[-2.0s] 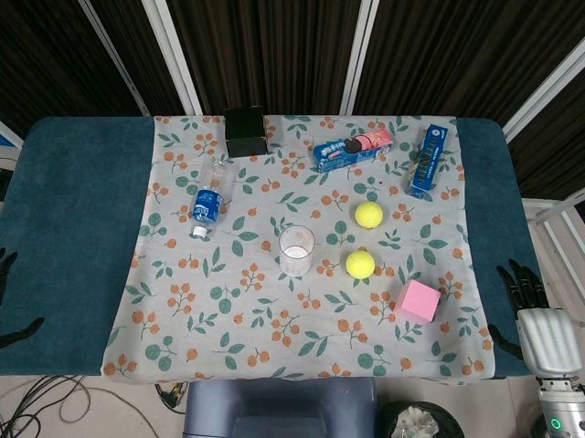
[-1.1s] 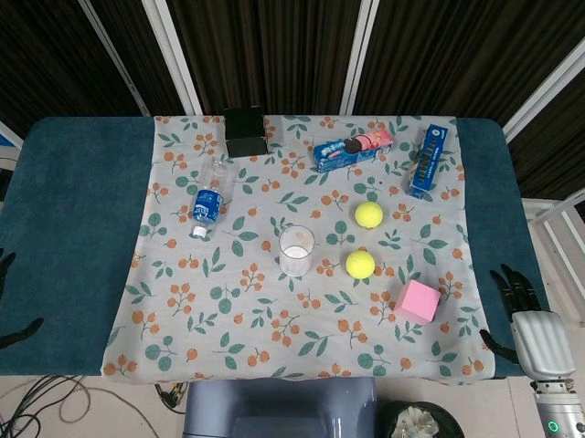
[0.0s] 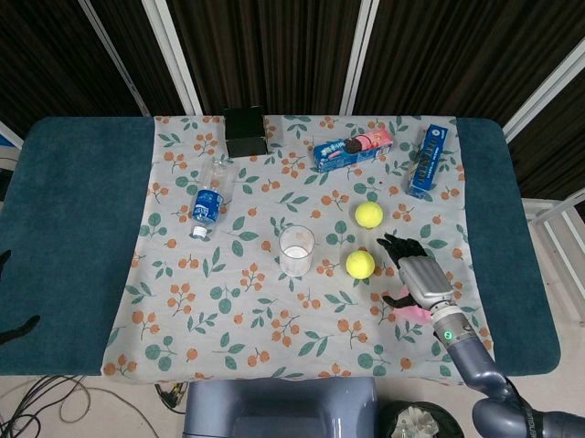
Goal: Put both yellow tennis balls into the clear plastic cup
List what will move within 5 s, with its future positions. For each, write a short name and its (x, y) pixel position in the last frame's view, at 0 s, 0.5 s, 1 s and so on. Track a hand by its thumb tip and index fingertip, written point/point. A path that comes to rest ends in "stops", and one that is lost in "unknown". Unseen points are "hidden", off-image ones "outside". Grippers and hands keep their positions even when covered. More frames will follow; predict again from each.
yellow tennis ball: (360, 265) (360, 265) (360, 265) (360, 265) (358, 261) (355, 239) (336, 207) (304, 223) (294, 239) (295, 250) (293, 256)
right robot hand: (384, 297)/(378, 240) (367, 290)/(361, 238) (357, 286)/(349, 242) (357, 286)/(351, 247) (354, 277)/(350, 246) (351, 255)/(346, 223) (332, 225)/(327, 190) (301, 242)/(293, 207) (292, 256)/(282, 221) (299, 253)/(287, 211) (320, 232)/(311, 188)

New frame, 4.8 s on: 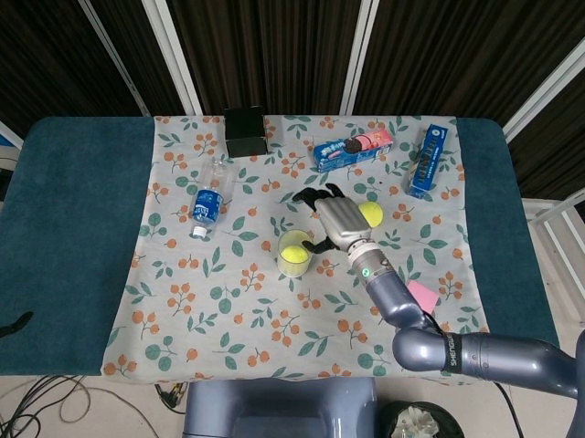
yellow tennis ball: (368, 214) (368, 214) (368, 214) (368, 214) (368, 214) (368, 214) (368, 214) (367, 212) (359, 206) (342, 200) (314, 203)
left robot hand: (32, 312)/(0, 247) (27, 311)/(0, 247) (25, 310)/(0, 246) stops
right robot hand: (303, 243)/(293, 199) (345, 215)/(338, 172) (363, 226)/(357, 186) (371, 231)/(366, 193) (364, 232)/(360, 196) (358, 230)/(355, 199) (361, 230)/(357, 202) (361, 227)/(358, 200) (351, 221)/(348, 194) (335, 216)/(330, 188) (307, 220)/(300, 189)

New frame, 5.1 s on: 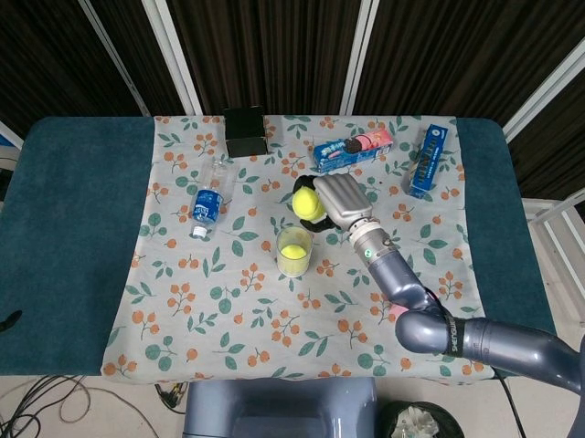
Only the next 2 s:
yellow tennis ball: (309, 203) (296, 230) (295, 241) (294, 249) (293, 249)
right robot hand: (302, 221)/(294, 190) (292, 248)/(282, 217) (292, 254)/(278, 217) (304, 245)/(290, 201) (323, 225)/(311, 178)

